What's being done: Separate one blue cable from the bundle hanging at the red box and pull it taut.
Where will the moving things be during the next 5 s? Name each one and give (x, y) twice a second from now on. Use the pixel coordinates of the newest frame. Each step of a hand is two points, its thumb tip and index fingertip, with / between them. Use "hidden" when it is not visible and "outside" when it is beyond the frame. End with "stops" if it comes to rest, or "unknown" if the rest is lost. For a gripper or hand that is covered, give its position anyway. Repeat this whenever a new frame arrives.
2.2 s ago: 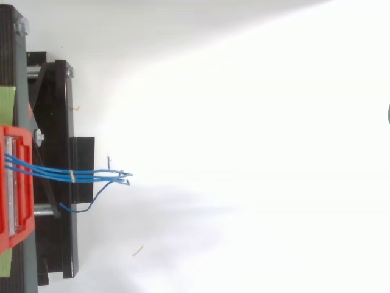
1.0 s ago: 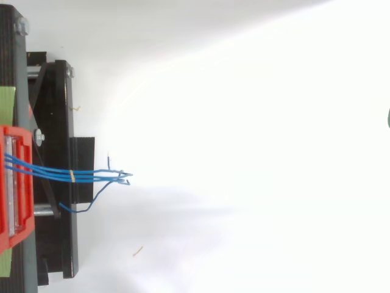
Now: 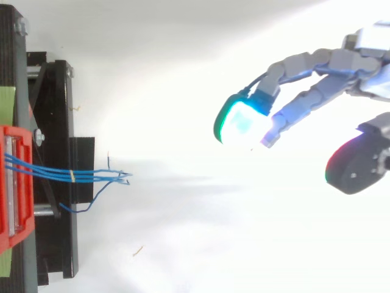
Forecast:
blue cable: (68, 171) (68, 171) (68, 171) (68, 171) (68, 173) (69, 173) (69, 172) (69, 174) (68, 185) (68, 192) (73, 190)
blue cable bundle: (73, 179) (73, 179) (73, 179) (73, 179) (73, 181) (73, 181) (74, 180) (74, 182) (72, 192) (72, 199) (78, 197)
robot hand: (323, 176)/(232, 148) (261, 166)/(190, 126) (195, 169)/(140, 136) (130, 173)/(90, 146) (116, 205)/(75, 180) (115, 216)/(74, 194) (113, 208)/(76, 190) (112, 205)/(80, 190) (109, 222)/(74, 205) (103, 228)/(73, 215) (101, 223)/(82, 215)

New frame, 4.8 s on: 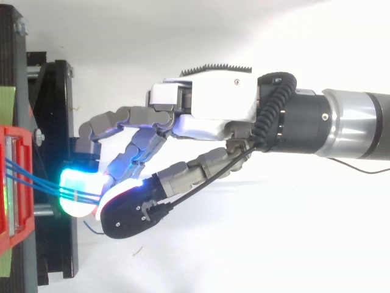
blue cable: (71, 190) (77, 189) (84, 191) (90, 179) (91, 179) (93, 183) (93, 188) (93, 189) (93, 190) (94, 190) (96, 189)
blue cable bundle: (75, 198) (82, 197) (89, 199) (95, 188) (96, 187) (99, 192) (99, 197) stops
robot hand: (98, 220)/(78, 214) (105, 226)/(87, 215) (110, 225)/(96, 220) (116, 206)/(104, 204) (125, 217)/(106, 203) (127, 223)/(110, 210) (133, 236)/(113, 217) (132, 236)/(113, 217) (131, 236)/(112, 218) (132, 237)/(114, 219) (135, 240)/(119, 219)

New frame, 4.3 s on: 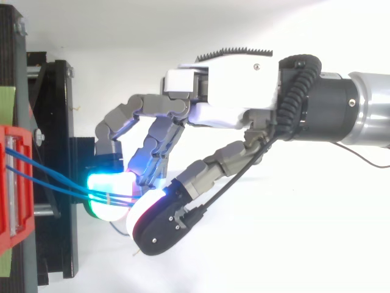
blue cable: (93, 190) (95, 190) (97, 189) (99, 188) (100, 189) (101, 189) (102, 190) (101, 193) (101, 192) (101, 188) (102, 188)
robot hand: (130, 236)/(112, 219) (134, 239)/(117, 219) (137, 241)/(122, 219) (138, 242)/(127, 219) (132, 236)/(131, 219) (132, 235)/(133, 220) (133, 235)/(133, 221) (125, 230)/(133, 222) (127, 233)/(132, 221) (134, 241)/(133, 220) (139, 246)/(133, 220)

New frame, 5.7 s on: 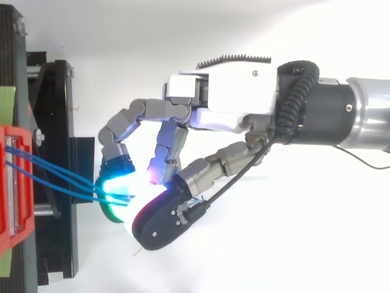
blue cable: (101, 190) (102, 187) (102, 183) (102, 182) (103, 182) (103, 184) (101, 191) (99, 187) (99, 189) (99, 192) (99, 196)
robot hand: (129, 232)/(130, 220) (130, 232)/(135, 215) (132, 227)/(136, 211) (133, 228)/(137, 209) (135, 233)/(138, 211) (135, 236)/(137, 214) (132, 235)/(127, 218) (129, 231)/(119, 217) (128, 233)/(118, 219) (128, 236)/(119, 221) (128, 238)/(120, 222)

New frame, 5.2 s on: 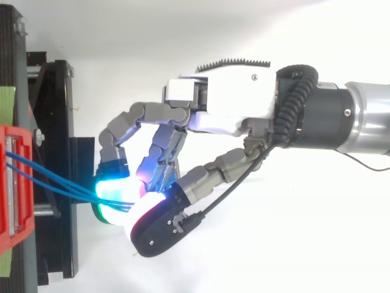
blue cable: (99, 197) (99, 197) (99, 198) (99, 202) (100, 204) (101, 205) (101, 205) (101, 203) (106, 199) (110, 185) (110, 184)
blue cable bundle: (101, 203) (101, 203) (101, 204) (101, 208) (102, 209) (103, 210) (103, 210) (103, 209) (107, 204) (111, 196) (111, 195)
robot hand: (129, 239)/(121, 223) (126, 234)/(122, 223) (128, 242)/(125, 226) (135, 256)/(126, 233) (136, 253)/(128, 231) (137, 250)/(129, 230) (134, 243)/(129, 230) (128, 234)/(129, 231) (139, 234)/(136, 223) (153, 230)/(151, 208) (153, 230)/(149, 207)

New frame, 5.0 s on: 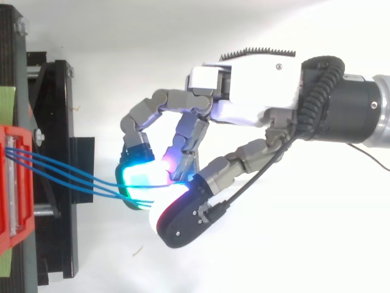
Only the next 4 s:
blue cable bundle: (111, 195) (111, 195) (110, 198) (109, 199) (104, 199) (91, 191) stops
robot hand: (153, 230)/(149, 207) (154, 231)/(147, 206) (159, 233)/(144, 206) (151, 226)/(145, 205) (151, 230)/(146, 207) (151, 229)/(142, 209) (139, 208)/(146, 208) stops

